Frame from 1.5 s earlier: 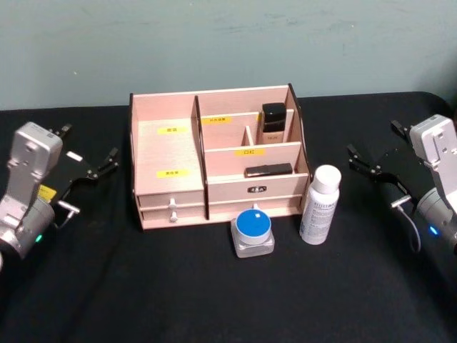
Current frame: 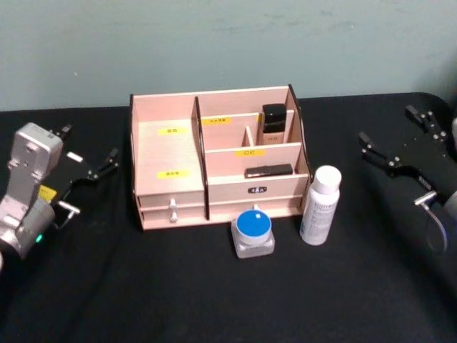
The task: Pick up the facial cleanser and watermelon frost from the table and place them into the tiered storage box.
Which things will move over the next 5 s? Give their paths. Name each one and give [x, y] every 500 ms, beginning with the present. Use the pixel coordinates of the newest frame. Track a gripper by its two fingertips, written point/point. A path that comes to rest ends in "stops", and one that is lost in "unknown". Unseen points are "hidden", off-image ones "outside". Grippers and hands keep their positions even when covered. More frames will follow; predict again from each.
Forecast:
robot's right gripper: [364, 137]/[409, 110] [361, 160]/[404, 130] [349, 204]/[385, 178] [339, 214]/[373, 189] [321, 216]/[353, 190] [311, 213]/[343, 186] [303, 211]/[335, 185] [296, 207]/[327, 181] [295, 206]/[325, 180] [300, 201]/[320, 184] [301, 200]/[319, 185]

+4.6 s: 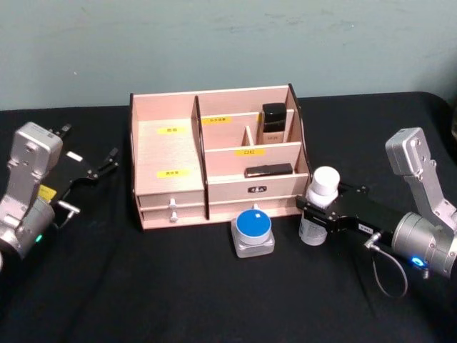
white bottle: [319, 207] [319, 207] [322, 200] [320, 173] [294, 130] [256, 107] [236, 102] [231, 101] [231, 106] [231, 114] [231, 121]
robot's right gripper: [301, 200]/[319, 185] [301, 200]/[319, 185] [303, 197]/[321, 181] [303, 171]/[323, 154] [274, 120]/[294, 102] [233, 101]/[252, 84] [215, 98]/[234, 81] [210, 96]/[230, 79] [212, 101]/[232, 85] [213, 110]/[232, 94] [212, 118]/[231, 102]

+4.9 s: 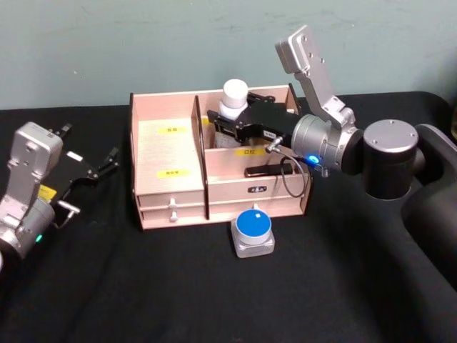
robot's right gripper: [213, 116]/[231, 101] [212, 122]/[230, 107] [211, 123]/[232, 106] [208, 126]/[238, 101] [226, 145]/[257, 115] [250, 219]/[280, 186] [260, 252]/[289, 220] [249, 249]/[277, 215] [242, 247]/[269, 213] [239, 245]/[266, 212] [241, 244]/[267, 209]

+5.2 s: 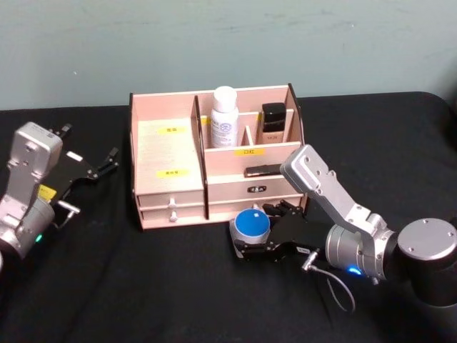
clear jar with blue lid: [251, 234] [251, 234] [250, 234] [250, 234] [248, 230] [242, 223] [216, 212] [185, 197] [170, 168] [170, 155] [172, 154]
robot's right gripper: [240, 244]/[267, 210] [241, 244]/[267, 211] [244, 240]/[263, 215] [244, 240]/[263, 215] [244, 240]/[263, 215] [239, 228]/[259, 202] [212, 219]/[232, 190] [178, 206]/[198, 177] [163, 170]/[184, 144] [162, 159]/[183, 134] [165, 156]/[186, 132]

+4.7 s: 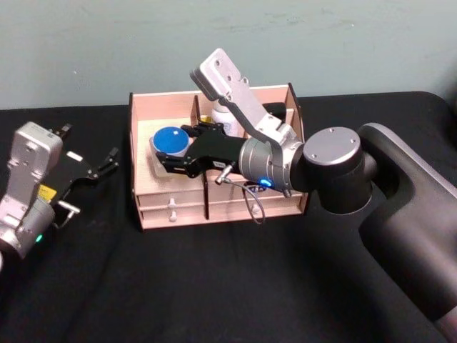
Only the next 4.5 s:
robot's right gripper: [164, 156]/[185, 132] [166, 159]/[188, 136] [164, 161]/[189, 134] [162, 157]/[193, 124] [170, 134]/[204, 97] [252, 115]/[294, 84] [324, 94]/[369, 74] [332, 102]/[376, 85] [333, 110]/[376, 93] [332, 109]/[376, 92]

